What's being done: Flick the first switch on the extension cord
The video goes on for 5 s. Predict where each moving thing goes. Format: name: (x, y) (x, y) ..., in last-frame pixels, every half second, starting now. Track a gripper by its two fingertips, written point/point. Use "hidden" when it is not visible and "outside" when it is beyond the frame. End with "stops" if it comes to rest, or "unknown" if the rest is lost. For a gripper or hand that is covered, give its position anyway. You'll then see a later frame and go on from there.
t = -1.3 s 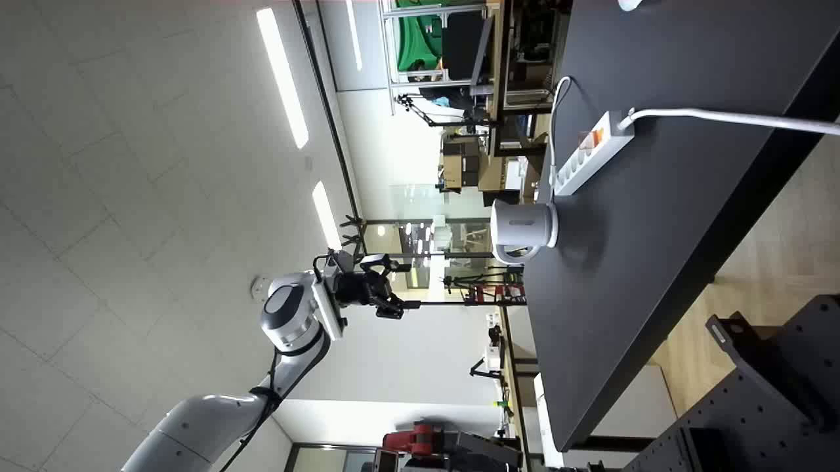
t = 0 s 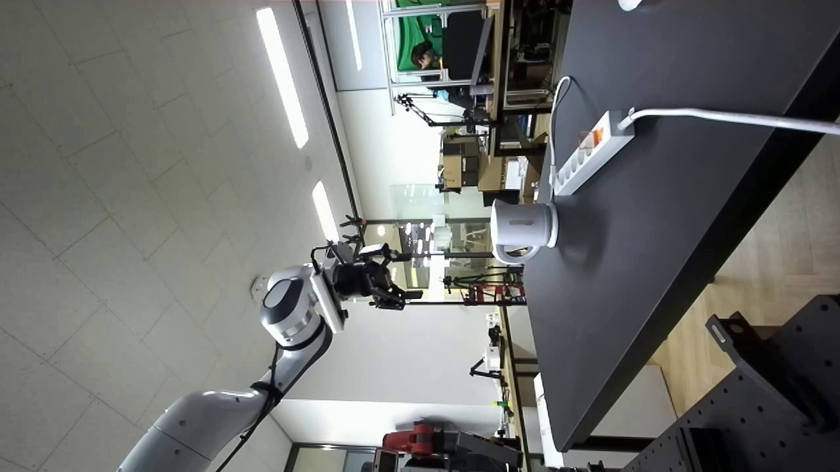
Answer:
black two-finger gripper: (412, 257)/(423, 295) (429, 224)/(436, 271) (445, 191)/(449, 247) (462, 159)/(462, 222) (477, 149)/(482, 195) (500, 137)/(507, 160) (526, 128)/(530, 134) (532, 126)/(534, 129) (538, 128)/(541, 130) (551, 125)/(554, 127) (566, 119)/(569, 121)

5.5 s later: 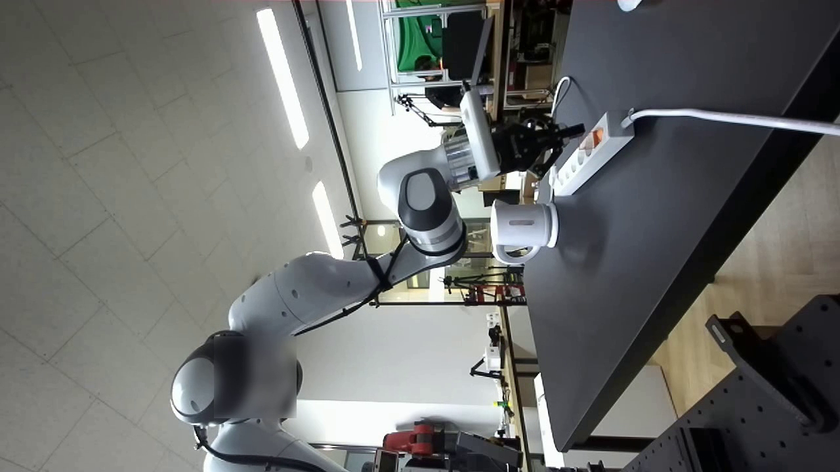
black two-finger gripper: (581, 127)/(584, 130) (583, 135)/(585, 137) (584, 136)/(587, 139) (589, 140)/(592, 143) (591, 140)/(593, 143) (596, 135)/(599, 138) (600, 131)/(602, 134) (601, 126)/(603, 129) (606, 115)/(607, 117) (609, 109)/(609, 112) (586, 109)/(586, 113)

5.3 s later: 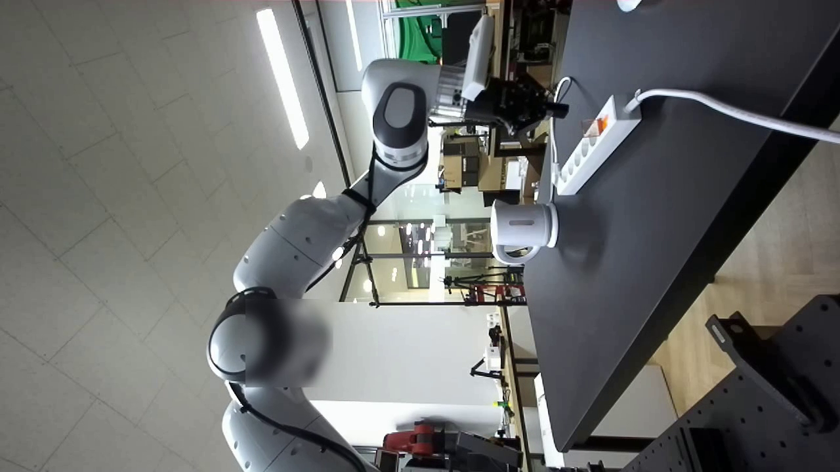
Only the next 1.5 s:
black two-finger gripper: (567, 109)/(568, 113) (541, 115)/(542, 124) (521, 115)/(524, 138) (514, 110)/(520, 152)

